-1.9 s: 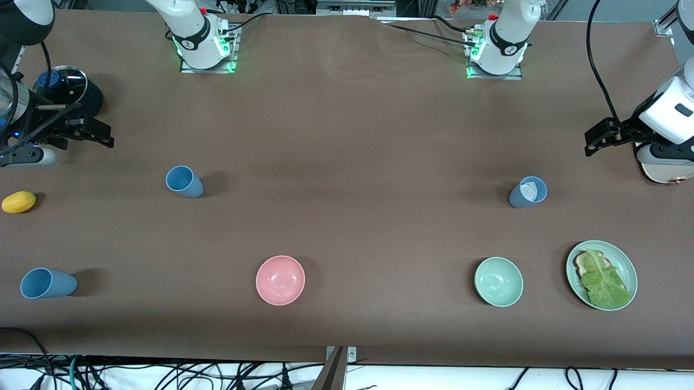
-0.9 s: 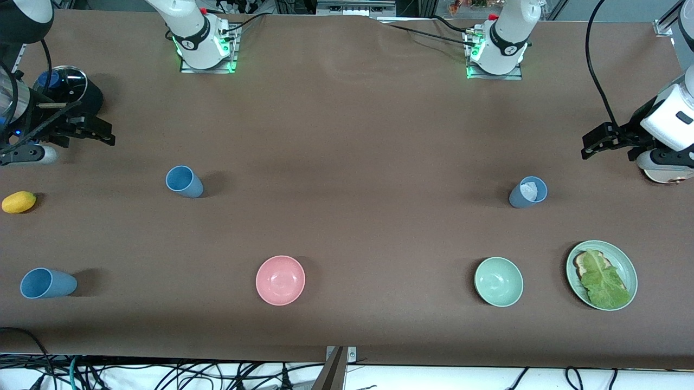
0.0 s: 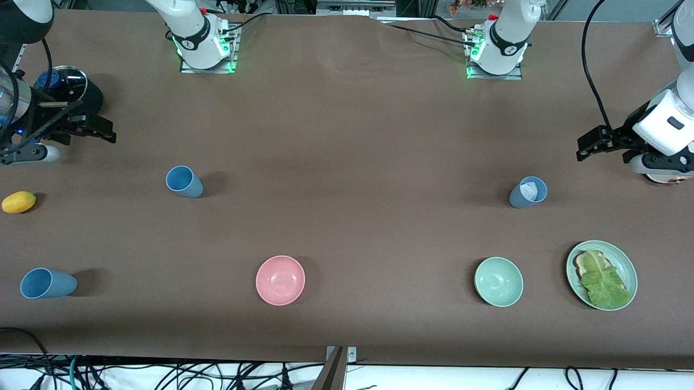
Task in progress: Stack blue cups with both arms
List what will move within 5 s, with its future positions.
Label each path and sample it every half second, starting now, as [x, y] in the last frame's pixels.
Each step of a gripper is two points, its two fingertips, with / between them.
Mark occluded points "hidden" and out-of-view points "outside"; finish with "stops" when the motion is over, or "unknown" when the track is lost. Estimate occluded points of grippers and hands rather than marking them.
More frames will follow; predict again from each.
blue cup with white paper: [528, 192] [528, 192] [528, 192] [528, 192] [528, 192] [528, 192] [528, 192] [528, 192] [503, 205] [436, 202] [380, 198]
robot's left gripper: [580, 156]/[622, 159] [579, 157]/[622, 159] [579, 157]/[622, 159] [581, 163]/[622, 163] [566, 184]/[601, 183] [542, 192]/[572, 190] [536, 186]/[565, 184] [543, 187]/[550, 186] [525, 200]/[525, 200] [442, 199]/[442, 199] [382, 192]/[382, 192]
robot's right gripper: [71, 141]/[113, 139] [71, 141]/[113, 139] [72, 140]/[114, 138] [88, 149]/[127, 148] [108, 164]/[142, 163] [129, 172]/[161, 171] [148, 185]/[177, 184] [150, 186]/[178, 185] stops

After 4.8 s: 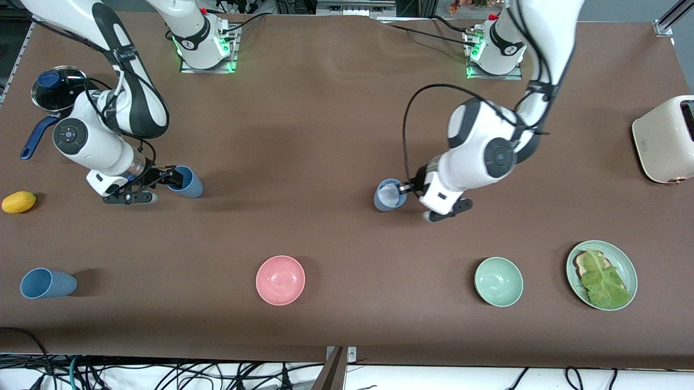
blue cup with white paper: [389, 195] [368, 203] stops
empty blue cup: [184, 182] [184, 182] [182, 185] [187, 190] [209, 194] [254, 197] [307, 200] [339, 193] [356, 189] [363, 187] [364, 189]
robot's left gripper: [403, 188]/[403, 188] [377, 200]/[379, 199] [413, 212]/[435, 201] [520, 207]/[550, 203] [560, 197]/[596, 198] [570, 194]/[608, 194] [573, 169]/[612, 168] [594, 137]/[637, 136] stops
robot's right gripper: [154, 185]/[178, 185] [156, 185]/[178, 185] [166, 186]/[170, 186] [171, 188]/[173, 188] [186, 196]/[188, 196] [243, 194]/[244, 195] [292, 196]/[294, 196] [323, 187]/[325, 187] [347, 180]/[349, 181] stops

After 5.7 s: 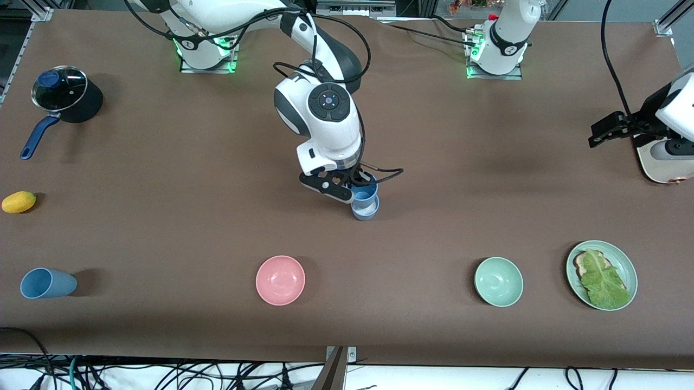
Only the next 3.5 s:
robot's right gripper: [348, 185]/[349, 185] [348, 190]/[349, 191] [343, 189]/[354, 194] [322, 183]/[352, 196] [246, 187]/[282, 197] [158, 171]/[198, 177] [94, 128]/[136, 133] [77, 125]/[118, 130]

